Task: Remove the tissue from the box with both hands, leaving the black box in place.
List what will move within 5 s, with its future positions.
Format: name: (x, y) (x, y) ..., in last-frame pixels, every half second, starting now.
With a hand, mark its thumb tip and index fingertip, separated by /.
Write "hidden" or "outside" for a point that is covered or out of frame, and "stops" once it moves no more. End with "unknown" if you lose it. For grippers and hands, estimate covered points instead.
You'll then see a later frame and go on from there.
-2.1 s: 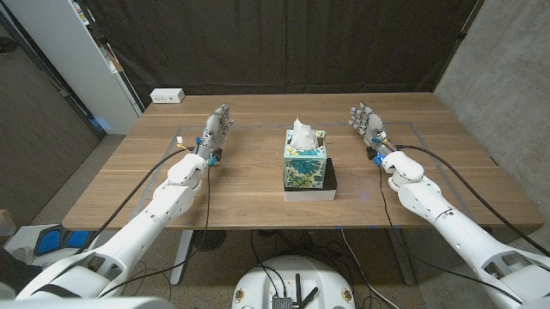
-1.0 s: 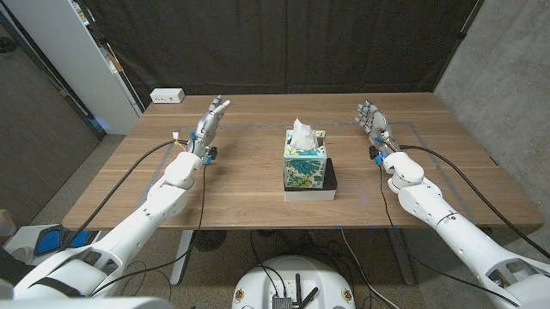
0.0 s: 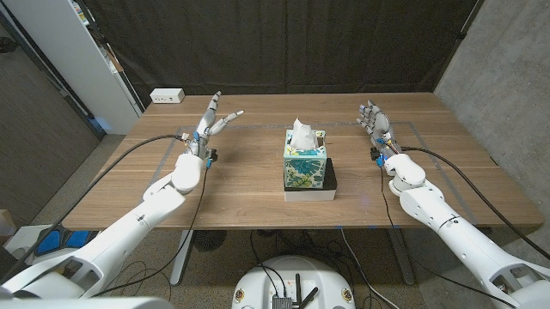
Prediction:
left robot hand: (243, 112)/(220, 92) (244, 116)/(220, 94) (245, 119)/(220, 97) (246, 124)/(221, 101) (247, 132)/(222, 107) (247, 139)/(222, 113) (247, 145)/(221, 118) (247, 152)/(222, 123) (247, 160)/(223, 130) (247, 169)/(223, 137) (248, 170)/(228, 137)

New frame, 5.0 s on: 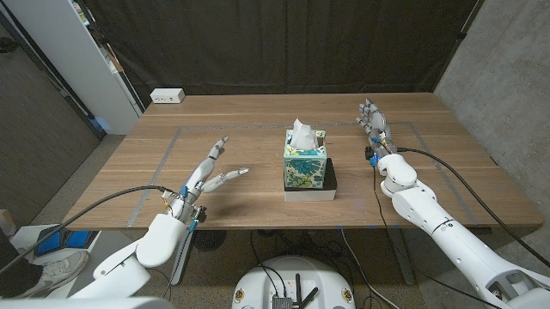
white tissue: (302, 137) (302, 137) (302, 137) (302, 137) (302, 137) (302, 137) (303, 137) (303, 137) (303, 133) (304, 130) (305, 126)
left robot hand: (248, 170)/(228, 137) (256, 170)/(242, 137) (264, 170)/(254, 136) (270, 170)/(265, 135) (278, 169)/(276, 134) (284, 169)/(284, 134) (289, 168)/(291, 134) (294, 168)/(295, 136) (294, 164)/(294, 135) (293, 160)/(293, 131) (292, 155)/(292, 128)

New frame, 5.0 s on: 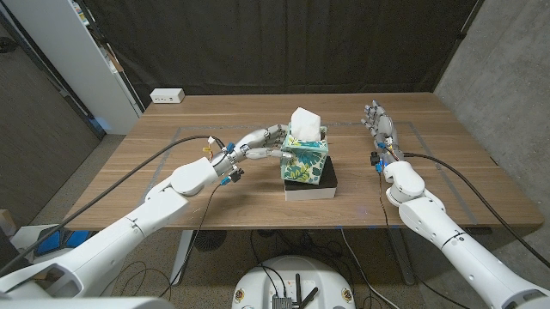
floral tissue box: (304, 154) (304, 146) (305, 139) (306, 134) stops
white tissue: (305, 126) (305, 117) (307, 109) (307, 104) stops
left robot hand: (292, 155)/(292, 128) (292, 147)/(292, 118) (294, 140)/(293, 111) (294, 136)/(293, 106) stops
right robot hand: (375, 101)/(366, 106) (376, 101)/(367, 107) (377, 102)/(369, 107) (379, 102)/(371, 107) (380, 103)/(372, 109) (384, 108)/(375, 113) (388, 113)/(379, 118) (393, 118)/(383, 123) (399, 125)/(389, 128) (404, 131)/(394, 134) (408, 137)/(400, 140)

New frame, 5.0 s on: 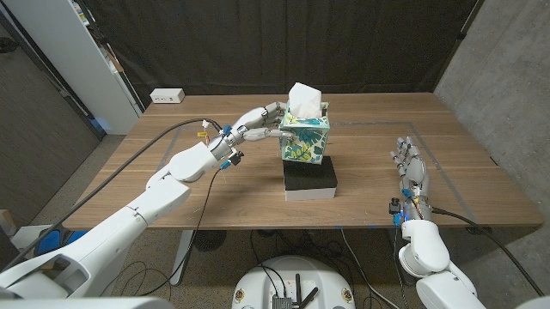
right robot hand: (408, 137)/(400, 140) (412, 141)/(402, 142) (412, 138)/(402, 141) (412, 131)/(402, 135) (416, 121)/(405, 125) (424, 111)/(410, 116) (429, 101)/(413, 109) (431, 92)/(415, 101) (429, 89)/(414, 98) (415, 90)/(409, 89) (401, 89)/(404, 81)

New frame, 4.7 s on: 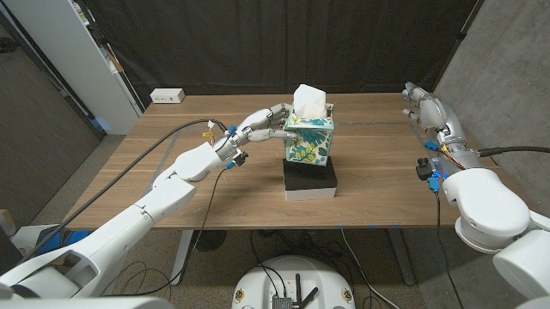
right robot hand: (407, 91)/(407, 84) (396, 88)/(402, 79) (385, 85)/(397, 75) (375, 83)/(391, 71) (369, 82)/(385, 69) (362, 81)/(378, 67) (350, 78)/(365, 64) (338, 76)/(350, 62) (328, 78)/(339, 65) (320, 81)/(329, 69) (318, 86)/(326, 77)

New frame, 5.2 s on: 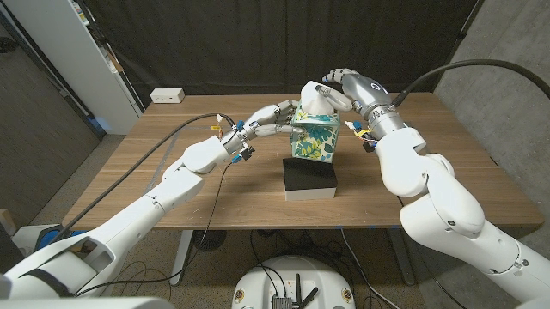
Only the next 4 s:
white tissue: (316, 100) (317, 98) (318, 99) (317, 100) (316, 95) (312, 88) (311, 82) (315, 74) (320, 66)
right robot hand: (317, 88)/(324, 80) (321, 94)/(328, 85) (326, 98)/(328, 88) (326, 98)/(325, 88) (322, 83)/(321, 76) (320, 74)/(317, 64) (321, 62)/(319, 52) (326, 50)/(324, 40) (331, 38)/(329, 30)

